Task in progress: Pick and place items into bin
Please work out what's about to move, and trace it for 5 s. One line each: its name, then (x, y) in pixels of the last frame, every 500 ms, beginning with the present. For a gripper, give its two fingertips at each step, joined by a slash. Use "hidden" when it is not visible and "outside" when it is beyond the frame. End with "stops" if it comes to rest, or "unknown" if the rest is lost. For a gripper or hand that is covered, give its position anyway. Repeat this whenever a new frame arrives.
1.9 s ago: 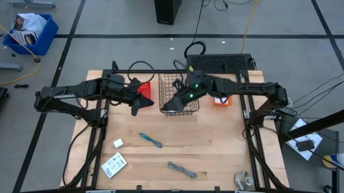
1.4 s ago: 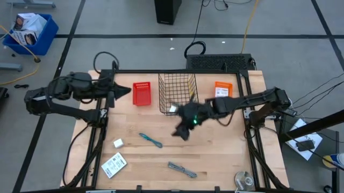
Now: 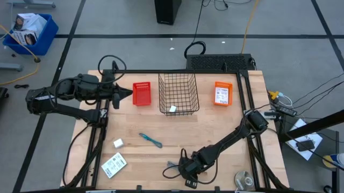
gray coiled cable: (182, 170) (179, 154) (176, 139) (171, 121) (164, 106) (160, 100) (158, 100) (151, 98) (141, 91) stops
robot's left gripper: (134, 91)/(134, 92) (134, 93)/(134, 93) (136, 93)/(136, 93) (143, 91)/(144, 92) (151, 91)/(153, 93) (159, 91)/(162, 93) (160, 90)/(161, 91) (152, 91)/(153, 91) (138, 82)/(139, 82) (141, 83)/(143, 83) (142, 87)/(143, 87)
robot's right gripper: (189, 179)/(191, 172) (192, 168)/(194, 164) (188, 156)/(188, 155) (177, 130)/(177, 130) (164, 113)/(164, 112) (161, 112)/(162, 111) (162, 109)/(162, 108) (166, 113)/(168, 109) (181, 109)/(184, 104) (185, 113)/(188, 107) (185, 113)/(188, 107)

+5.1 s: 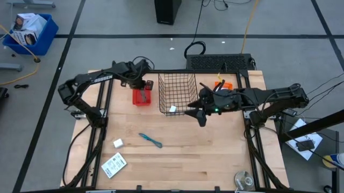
teal coiled cable: (151, 140) (151, 140) (151, 140) (151, 140) (151, 140) (151, 140) (149, 135) (144, 123) (140, 100) (142, 95) (144, 96)
robot's left gripper: (140, 89)/(142, 89) (138, 91)/(142, 92) (141, 98)/(146, 100) (142, 110)/(144, 116) (143, 129)/(143, 136) (144, 134)/(144, 141) (142, 140)/(142, 141) (136, 131)/(137, 132) (137, 104)/(138, 104) (142, 99)/(143, 99) (141, 101)/(144, 100)
robot's right gripper: (185, 112)/(188, 106) (184, 111)/(188, 105) (185, 121)/(187, 116) (187, 127)/(189, 121) (188, 128)/(191, 122) (188, 127)/(191, 123) (188, 127)/(191, 122) (187, 127)/(190, 122) (184, 127)/(186, 121) stops

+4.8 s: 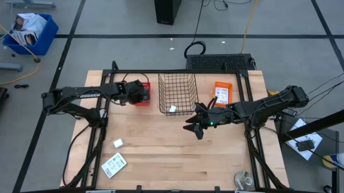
white charger cube: (118, 143) (118, 143) (118, 143) (118, 143) (118, 143) (118, 143) hidden hidden hidden hidden (165, 121)
robot's left gripper: (142, 100)/(142, 100) (140, 104)/(147, 103) (134, 121)/(140, 123) (119, 139)/(123, 144) (116, 141)/(120, 148) (117, 142)/(121, 148) (124, 144)/(128, 150) (126, 140)/(132, 145) (126, 144)/(132, 148) (139, 141)/(144, 143) (163, 124)/(167, 126)
robot's right gripper: (183, 127)/(186, 121) (183, 127)/(186, 121) (184, 127)/(186, 121) (184, 127)/(186, 121) (184, 125)/(186, 120) (184, 125)/(186, 120) (184, 125)/(186, 120) (184, 126)/(186, 120) (184, 126)/(186, 120) (183, 123)/(186, 118) (185, 116)/(188, 110)

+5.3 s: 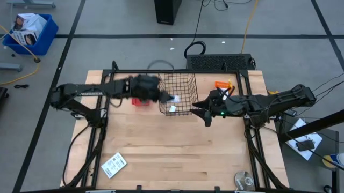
white charger cube: (175, 99) (174, 87) (183, 94) stops
white and green flat box: (114, 165) (114, 165) (114, 165) (114, 165) (114, 165) (114, 165) (114, 165) (114, 165) (126, 162) (138, 158) (150, 154)
robot's left gripper: (170, 97)/(174, 98) (169, 86)/(173, 85) (173, 94)/(179, 94) (179, 89)/(181, 88) (152, 119)/(152, 119) (124, 148)/(124, 148) (114, 173)/(115, 173) (117, 169)/(117, 169) (123, 167)/(123, 167) (145, 152)/(146, 152) (163, 151)/(163, 151)
robot's right gripper: (190, 110)/(193, 104) (191, 110)/(193, 105) (190, 114)/(192, 109) (190, 113)/(192, 109) (190, 115)/(192, 110) (190, 116)/(192, 110) (190, 118)/(192, 112) (190, 118)/(192, 113) (193, 123)/(195, 118) (201, 134)/(204, 129) (199, 138)/(202, 132)

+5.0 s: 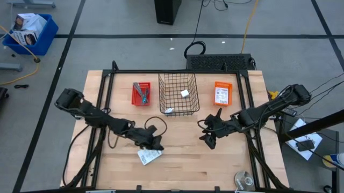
white and green flat box: (150, 154) (153, 153) (157, 152) (163, 151) (169, 148) (167, 148) (166, 149) (166, 148) (168, 148) (169, 148) (171, 147)
robot's left gripper: (163, 151)/(163, 151) (130, 151)/(130, 151) (139, 152)/(139, 152) (155, 156)/(155, 156) (162, 151)/(162, 151) (157, 151)/(157, 151) (159, 149)/(159, 149) (162, 149)/(162, 149) (166, 149)/(166, 149) stops
robot's right gripper: (199, 138)/(202, 132) (196, 144)/(199, 140) (189, 151)/(192, 148) (185, 151)/(188, 148) (175, 152)/(179, 150) (173, 153)/(176, 150) (169, 154)/(172, 152) (165, 149)/(167, 146) (167, 150)/(170, 147) (168, 154)/(171, 151) (169, 156)/(171, 153)

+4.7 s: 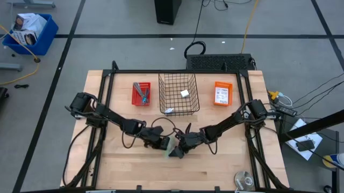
white and green flat box: (170, 147) (171, 147) (171, 148) (170, 148) (170, 148) (170, 148) (170, 148) (170, 147) (172, 143) (181, 126) (202, 99)
robot's left gripper: (166, 150)/(167, 150) (167, 151)/(167, 151) (164, 151)/(164, 151) (159, 151)/(160, 151) (152, 150)/(152, 150) (147, 125)/(147, 125) (140, 114)/(140, 114) (140, 114)/(141, 114) (140, 114)/(141, 114) (141, 114)/(141, 114) (145, 110)/(145, 110)
robot's right gripper: (169, 155)/(171, 152) (169, 156)/(171, 153) (176, 159)/(178, 155) (182, 149)/(182, 141) (181, 138)/(179, 130) (180, 141)/(176, 134) (176, 148)/(171, 141) (174, 148)/(169, 142) (171, 142)/(170, 141) (181, 121)/(182, 120) (213, 93)/(213, 92)

